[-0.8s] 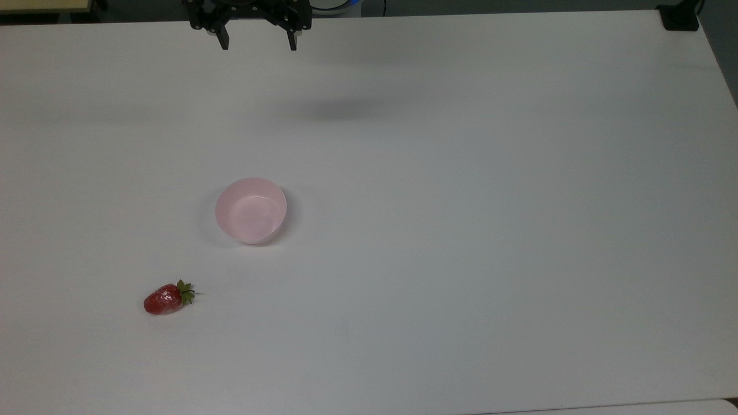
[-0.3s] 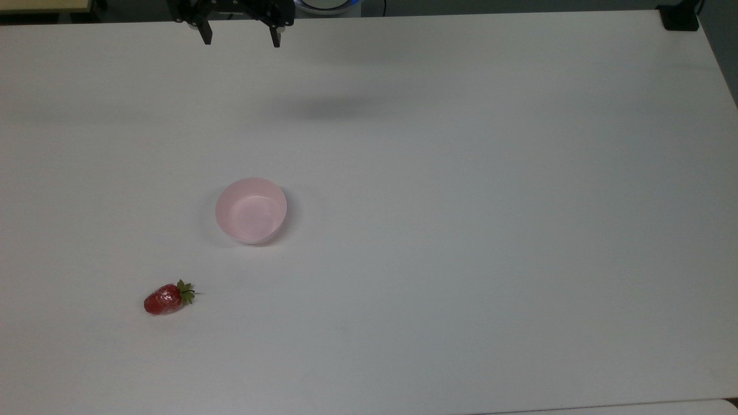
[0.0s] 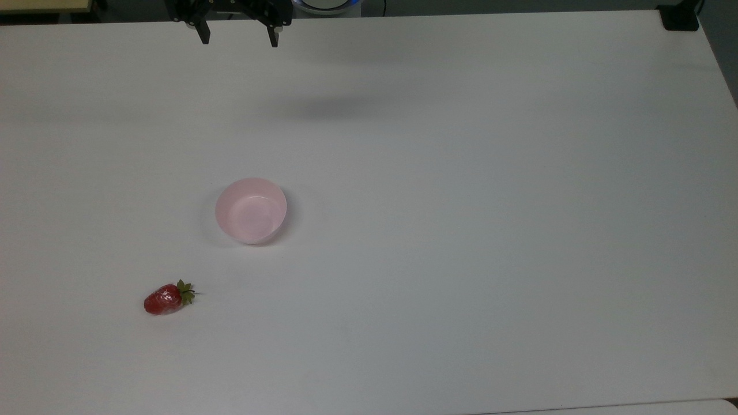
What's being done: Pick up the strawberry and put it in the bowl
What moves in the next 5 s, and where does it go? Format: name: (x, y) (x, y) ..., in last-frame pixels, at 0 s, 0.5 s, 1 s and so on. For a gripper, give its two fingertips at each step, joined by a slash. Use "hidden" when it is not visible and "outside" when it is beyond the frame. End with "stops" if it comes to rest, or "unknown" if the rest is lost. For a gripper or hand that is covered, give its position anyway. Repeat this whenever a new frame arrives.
red strawberry: (168, 299) (168, 299) (168, 299) (168, 299) (168, 299) (168, 299) (168, 298) (163, 296) (159, 295) (153, 296) (131, 286)
gripper: (209, 39)/(271, 42) (193, 98)/(256, 105) (147, 197)/(208, 210) (110, 260)/(166, 276) (133, 294)/(181, 314) (137, 290)/(173, 318) (140, 283)/(175, 314) (145, 287)/(177, 313) (147, 295)/(169, 311) (144, 299)/(162, 312) (121, 290)/(139, 304)

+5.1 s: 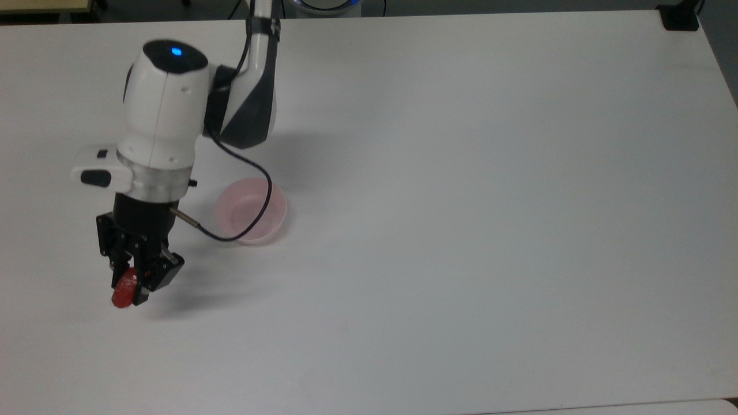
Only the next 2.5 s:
red strawberry: (128, 285) (176, 227) (223, 202) (240, 204) (246, 217) (251, 218)
gripper: (119, 285)/(138, 300) (159, 228)/(181, 239) (217, 206)/(240, 215) (212, 196)/(260, 214) (221, 128)/(275, 145) (231, 32)/(292, 44)

